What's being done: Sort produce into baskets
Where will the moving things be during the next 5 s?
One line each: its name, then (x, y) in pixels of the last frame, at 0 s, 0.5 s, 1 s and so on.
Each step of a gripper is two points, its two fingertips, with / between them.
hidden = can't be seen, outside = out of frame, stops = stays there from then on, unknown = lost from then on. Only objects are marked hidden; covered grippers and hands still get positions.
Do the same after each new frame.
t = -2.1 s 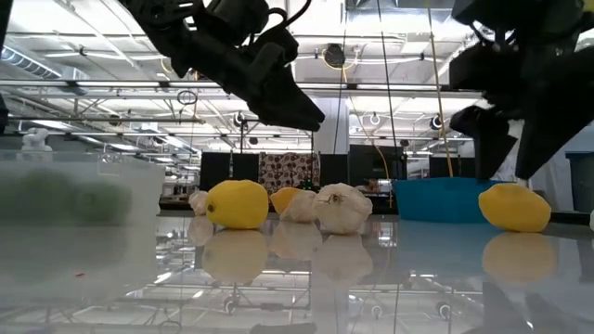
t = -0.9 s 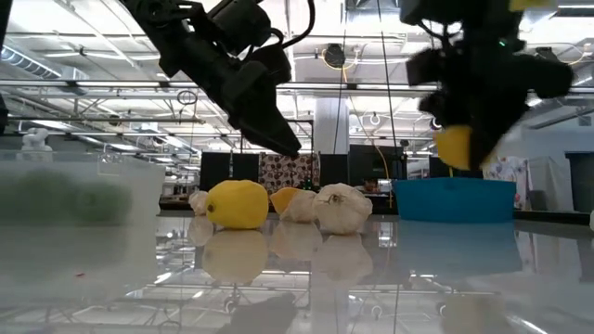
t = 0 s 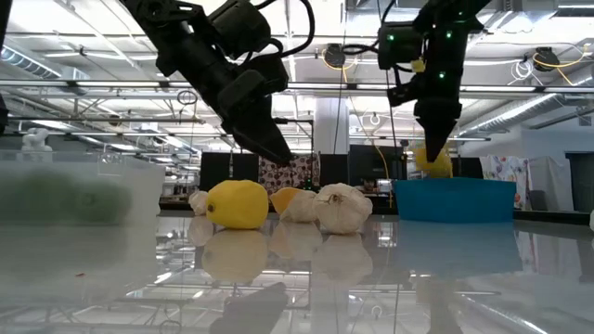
yellow lemon: (291, 202) (291, 202) (291, 202) (288, 202) (277, 201) (268, 202) (265, 202) (265, 202) (265, 202) (315, 162) (392, 132)
robot's left gripper: (288, 165)/(290, 159) (293, 160)/(298, 151) (299, 144)/(304, 144) (302, 177)/(310, 181) (299, 205)/(307, 208) (305, 190)/(312, 192) (271, 187)/(275, 188) (261, 198)/(266, 200) (260, 206)/(266, 208) (317, 171)/(324, 168) (397, 129)/(407, 118)
robot's right gripper: (431, 161)/(432, 157) (439, 154)/(440, 151) (448, 113)/(445, 125) (440, 89)/(430, 106) (442, 91)/(431, 108) (442, 91)/(431, 108) (443, 93)/(432, 109) (443, 93)/(432, 109) (443, 93)/(432, 109) (444, 95)/(433, 111) (436, 90)/(426, 106)

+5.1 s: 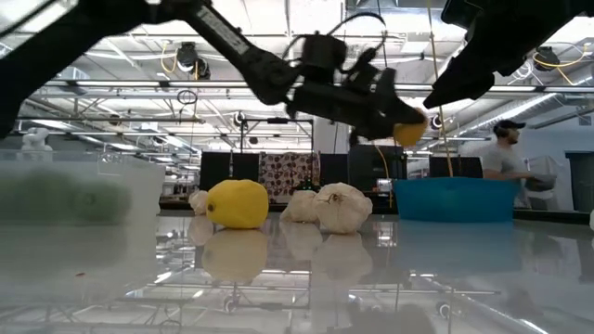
yellow lemon: (408, 127) (439, 156) hidden hidden hidden hidden hidden hidden hidden hidden hidden
large yellow lemon: (238, 204) (238, 204) (238, 204) (238, 204) (238, 204) (238, 204) (238, 204) (252, 204) (269, 205) (280, 205) (280, 205)
robot's left gripper: (413, 128)/(424, 118) (440, 155)/(455, 146) (414, 126)/(430, 113) (318, 126)/(319, 108) (290, 154)/(303, 144) (241, 148)/(285, 145) (224, 164)/(273, 166) (221, 207)/(265, 216) (250, 211)/(281, 219) (266, 180)/(301, 174) (260, 192)/(304, 189)
robot's right gripper: (435, 91)/(425, 107) (439, 97)/(428, 111) (445, 105)/(435, 118) (445, 105)/(436, 119) (486, 124)/(464, 136) (523, 137)/(485, 146) (564, 137)/(512, 147) (580, 132)/(522, 144) (579, 131)/(523, 145) (577, 128)/(525, 145) outside/(551, 140)

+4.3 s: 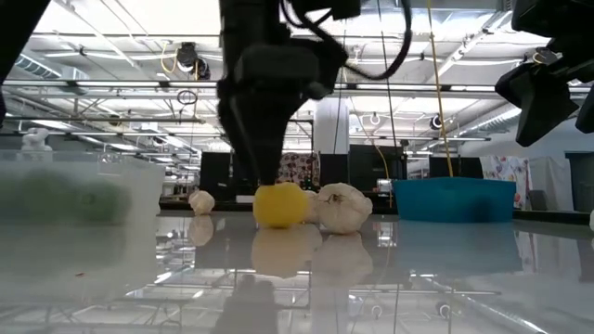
large yellow lemon: (279, 205) (280, 205) (280, 205) (281, 205) (281, 206) (285, 206) (288, 206) (289, 206) (292, 204) (307, 204) (315, 205)
robot's left gripper: (255, 180)/(270, 184) (265, 182)/(308, 176) (256, 207)/(302, 204) (250, 225)/(292, 225) (251, 227)/(291, 228) (253, 228)/(292, 228) (262, 215)/(303, 210) (268, 214)/(307, 212) (273, 213)/(303, 212) (296, 210)/(320, 209) (304, 213)/(325, 210)
robot's right gripper: (578, 131)/(523, 145) outside/(543, 144) outside/(564, 138) outside/(549, 132) (581, 120)/(551, 147) (587, 121)/(554, 152) outside/(556, 153) outside/(557, 153) outside/(558, 153) outside/(571, 158) outside/(564, 156)

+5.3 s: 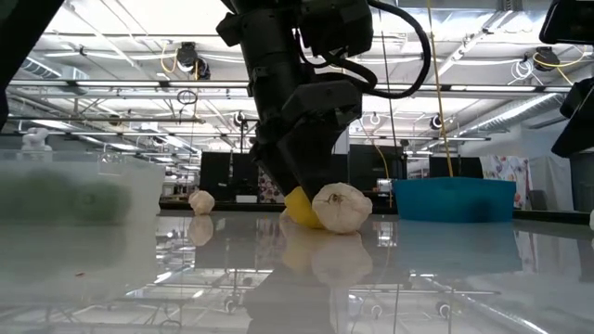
large yellow lemon: (315, 205) (315, 205) (316, 204) (345, 182) (397, 131) (414, 135) (428, 143) hidden hidden hidden hidden
robot's left gripper: (305, 213)/(324, 211) (306, 212)/(323, 211) (312, 211)/(328, 209) (337, 193)/(345, 188) (396, 135)/(406, 128) (413, 111)/(423, 102) (436, 144)/(449, 138) (414, 149)/(434, 141) (276, 98)/(282, 79) (153, 76)/(159, 70) (129, 131)/(148, 134)
robot's right gripper: (584, 119)/(558, 154) (568, 110)/(546, 146) (569, 110)/(546, 147) (570, 111)/(546, 147) (550, 124)/(532, 149) (539, 123)/(524, 146) (525, 125)/(518, 148) (511, 123)/(507, 146) (459, 117)/(460, 133) (433, 90)/(434, 111) (428, 93)/(427, 116)

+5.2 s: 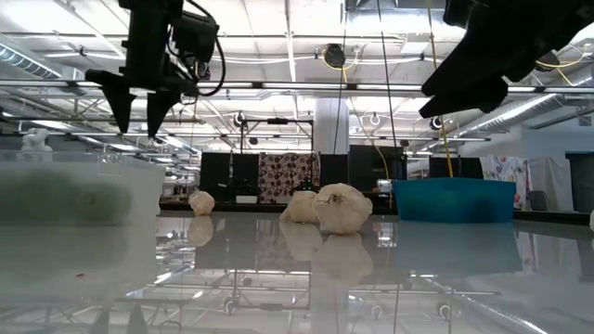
small yellow lemon: hidden hidden hidden hidden hidden hidden hidden (231, 149) (299, 129) (406, 117) (423, 148)
robot's left gripper: (123, 133)/(149, 137) (112, 145)/(144, 151) (103, 186)/(137, 189) (94, 192)/(129, 195) (92, 191)/(127, 195) (96, 201)/(129, 206) (103, 203)/(130, 207) (154, 184)/(173, 184) (316, 101)/(326, 89) (407, 116)/(416, 103) (433, 152)/(445, 142)
robot's right gripper: (422, 95)/(420, 115) (418, 108)/(413, 118) (431, 124)/(422, 127) (432, 126)/(420, 125) (433, 126)/(419, 124) (441, 130)/(423, 128) (445, 132)/(426, 131) (451, 131)/(431, 134) (463, 124)/(457, 149) (479, 101)/(483, 139) (486, 110)/(488, 142)

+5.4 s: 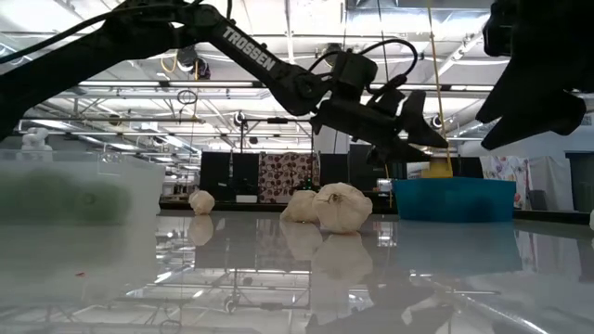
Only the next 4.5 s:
robot's left gripper: (433, 156)/(449, 143) (384, 123)/(399, 107) (328, 95)/(339, 79) (289, 95)/(300, 78) (285, 68)/(293, 46) (251, 38)/(253, 3) outside outside outside outside
robot's right gripper: (480, 123)/(484, 148) (473, 166)/(493, 172) (478, 186)/(479, 186) (451, 182)/(451, 182) (435, 179)/(435, 179) (403, 168)/(403, 168) (374, 116)/(374, 116) (423, 91)/(423, 91) (412, 120)/(412, 120) (388, 89)/(388, 89)

